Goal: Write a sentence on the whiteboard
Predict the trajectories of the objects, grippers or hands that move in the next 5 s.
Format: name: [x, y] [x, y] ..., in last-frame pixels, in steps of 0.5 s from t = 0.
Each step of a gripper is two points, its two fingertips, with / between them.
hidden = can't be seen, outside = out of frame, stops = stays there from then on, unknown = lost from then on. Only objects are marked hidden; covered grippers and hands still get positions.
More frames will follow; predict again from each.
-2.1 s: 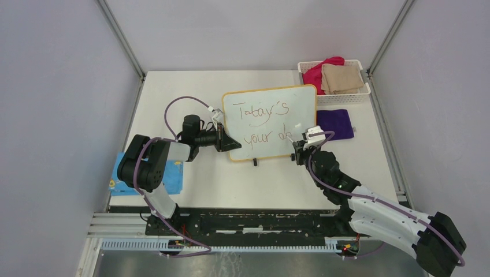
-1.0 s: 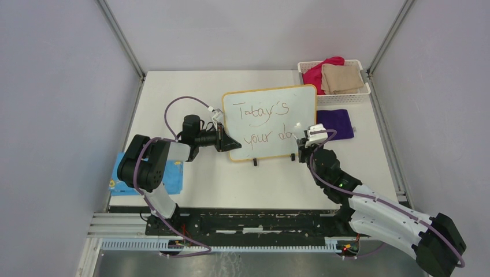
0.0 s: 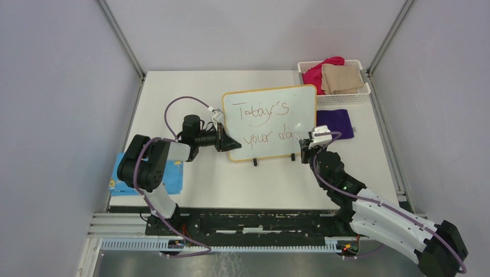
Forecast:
white marker pen: [302, 142] [302, 140] [303, 142] [306, 143] [307, 139] [307, 142] [305, 147] [298, 152] [292, 152] [300, 145] [314, 143]
robot's right gripper: [301, 140]/[303, 139] [301, 137]/[303, 137] [302, 141]/[304, 140] [306, 141]/[308, 141] [306, 136]/[308, 136] [306, 139]/[308, 139] [304, 146]/[306, 145] [297, 151]/[299, 151] [285, 153]/[286, 152] [307, 139]/[310, 139] [313, 141]/[316, 141]

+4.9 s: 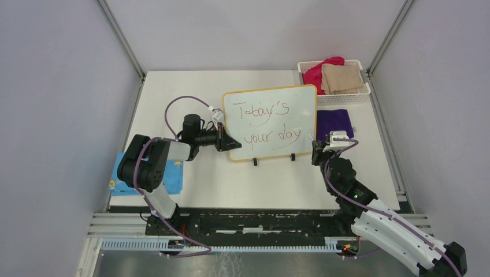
robot's left gripper: [240, 145]/[241, 146] [240, 145]/[241, 146] [240, 145]/[241, 146] [240, 145]/[241, 146] [240, 145]/[241, 146] [240, 145]/[241, 146] [233, 152]/[240, 155] [221, 144]/[234, 149] [179, 131]/[200, 127] [178, 133]/[198, 125] [189, 140]/[208, 134]

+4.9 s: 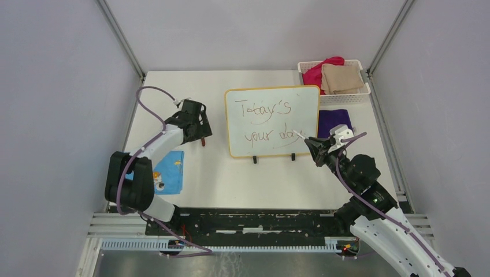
white marker pen: [307, 141] [308, 140] [307, 141] [307, 141] [307, 141] [307, 141] [307, 141] [307, 141] [305, 142] [299, 130] [285, 100]
red marker cap: [203, 142] [203, 142] [203, 142] [203, 142] [203, 142] [203, 142] [203, 142] [201, 143] [197, 141] [197, 128] [198, 105]
robot's left gripper: [187, 140]/[206, 134] [195, 142]/[210, 137] [198, 142]/[208, 139] [199, 140]/[208, 138] [199, 141]/[207, 139] [199, 142]/[206, 141] [201, 142]/[203, 142] [199, 146]/[201, 145] [194, 141]/[195, 140] [191, 127]/[193, 127] [197, 106]/[198, 105]
robot's right gripper: [306, 139]/[308, 137] [306, 139]/[309, 137] [306, 139]/[308, 138] [306, 139]/[308, 138] [306, 139]/[308, 138] [306, 139]/[308, 138] [306, 139]/[308, 138] [305, 139]/[307, 138] [304, 140]/[306, 138] [300, 135]/[302, 133] [287, 96]/[289, 95]

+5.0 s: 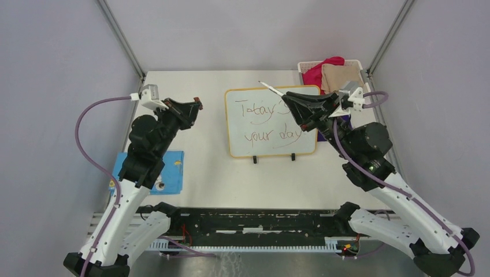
white marker pen: [284, 97] [279, 118] [263, 133] [265, 135] [267, 138] [268, 141] [262, 143] [254, 143] [246, 139] [241, 139] [236, 139]
red marker cap: [198, 103] [199, 75] [193, 69] [202, 81] [212, 92] [222, 102] [228, 107] [216, 105] [211, 103] stops
robot's left gripper: [198, 102]/[199, 102] [199, 72]/[200, 72] [194, 67]/[193, 67] [206, 88]/[206, 87] [215, 94]/[214, 93] [222, 101]/[222, 101] [228, 105]/[228, 105] [213, 101]/[212, 101] stops
robot's right gripper: [285, 94]/[287, 92] [279, 116]/[282, 114] [260, 135]/[263, 133] [274, 136]/[276, 134] [270, 140]/[273, 138] [266, 141]/[269, 139] [261, 143]/[263, 141] [253, 142]/[256, 140] [243, 136]/[246, 134] [238, 137]/[241, 135] [235, 138]/[238, 136]

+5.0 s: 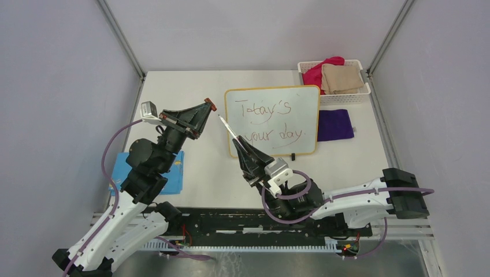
robot's right gripper: [235, 138]/[238, 136] [234, 137]/[237, 135] [234, 136]/[237, 135] [234, 135]/[237, 134] [234, 135]/[237, 134] [234, 135]/[237, 134] [232, 136]/[235, 134] [232, 135]/[235, 134] [232, 135]/[235, 133] [233, 131]/[236, 129] [232, 128]/[235, 126]

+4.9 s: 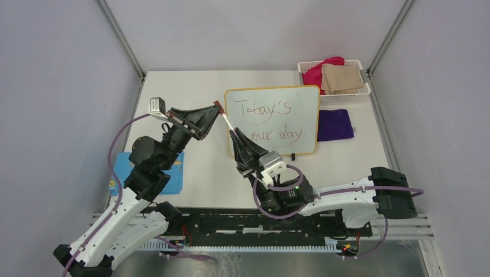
white marker pen: [234, 132] [233, 129] [233, 127] [231, 118] [233, 111] [247, 122] [256, 130] [256, 131] [256, 132] [256, 129] [256, 125]
red marker cap: [219, 107] [219, 105] [218, 103] [217, 94] [219, 86] [226, 100] [230, 111] [230, 111] [230, 112] [231, 109] [230, 103]
robot's left gripper: [220, 107]/[220, 106] [221, 105]/[221, 104] [221, 104]/[220, 103] [224, 105]/[223, 104] [232, 119]/[231, 117] [209, 101]/[210, 98] [232, 101]/[234, 103] [237, 105]/[237, 106] [238, 106]/[237, 106] [242, 102]/[241, 102] [242, 97]/[241, 97]
robot's right gripper: [232, 128]/[235, 127] [232, 125]/[235, 123] [231, 123]/[234, 121] [229, 113]/[232, 112] [230, 106]/[233, 104] [249, 118]/[252, 116] [251, 130]/[253, 127] [252, 130]/[254, 128] [252, 130]/[254, 128] [253, 126]/[255, 124] [251, 121]/[253, 118]

